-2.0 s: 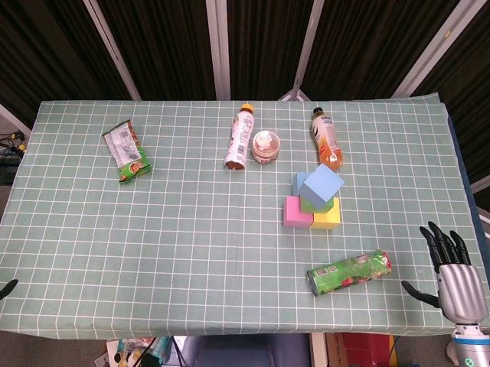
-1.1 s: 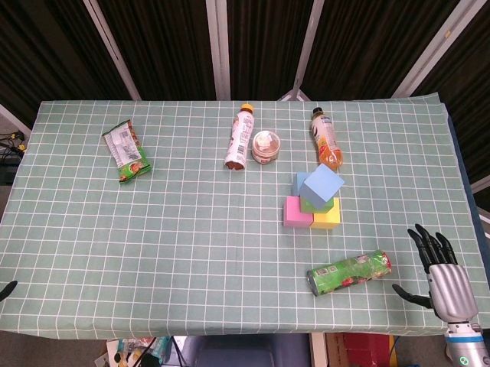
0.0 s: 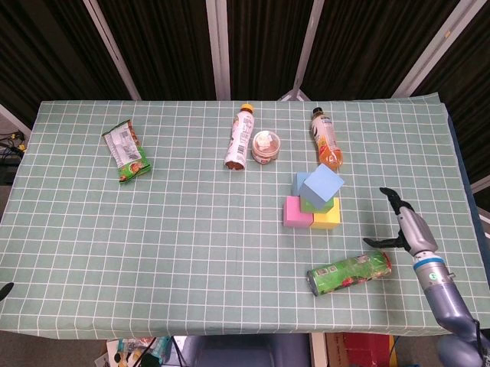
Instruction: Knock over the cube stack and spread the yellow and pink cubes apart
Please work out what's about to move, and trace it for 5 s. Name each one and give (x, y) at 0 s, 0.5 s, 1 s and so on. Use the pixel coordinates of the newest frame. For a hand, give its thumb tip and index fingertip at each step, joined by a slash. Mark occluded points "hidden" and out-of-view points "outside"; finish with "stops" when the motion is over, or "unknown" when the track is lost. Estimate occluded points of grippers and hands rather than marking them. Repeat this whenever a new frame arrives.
yellow cube: (325, 213) (325, 213) (325, 213) (326, 211) (325, 208) (322, 208) (323, 208) (323, 207) (322, 209) (320, 206) (300, 204)
green cube: (316, 197) (316, 197) (316, 197) (316, 196) (314, 194) (307, 192) (288, 180) (278, 169) stops
blue cube: (321, 186) (321, 186) (321, 186) (320, 184) (317, 182) (303, 182) (254, 184) (230, 183) stops
right robot hand: (364, 239)/(381, 189) (340, 236)/(354, 187) (330, 230)/(345, 184) (325, 225)/(339, 187) (321, 221)/(333, 187) (316, 218)/(328, 185) (322, 220)/(329, 186) (327, 221)/(333, 188) (323, 223)/(328, 191) (321, 219)/(327, 188) (304, 218)/(308, 185)

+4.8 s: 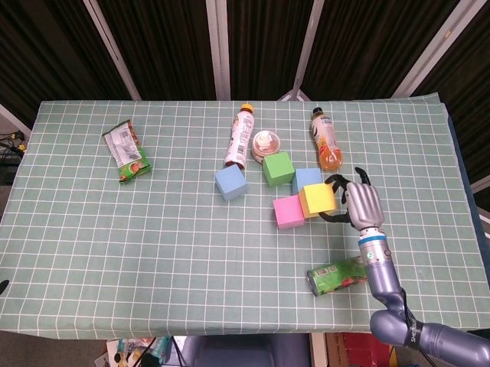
yellow cube: (317, 200) (275, 210) (244, 237) (246, 249) (247, 251) (246, 250) (246, 250) (246, 250) (246, 250) (243, 253) (238, 261)
pink cube: (289, 212) (290, 212) (291, 211) (292, 211) (291, 211) (290, 212) (290, 213) (290, 214) (290, 217) (271, 223) (259, 228)
right robot hand: (320, 213)/(325, 182) (280, 224)/(283, 189) (251, 252)/(250, 215) (249, 261)/(244, 219) (256, 253)/(253, 203) (278, 241)/(273, 191) (289, 236)/(280, 192) (290, 231)/(280, 197) (289, 230)/(281, 199) (271, 236)/(264, 204) (259, 242)/(252, 209)

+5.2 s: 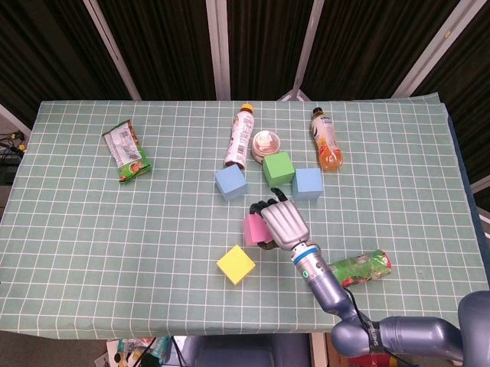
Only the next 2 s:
pink cube: (259, 229) (271, 226) stops
right robot hand: (259, 244)/(251, 211) (273, 240)/(261, 202) (284, 237)/(267, 192) (331, 218)/(332, 168) (386, 249)/(397, 198)

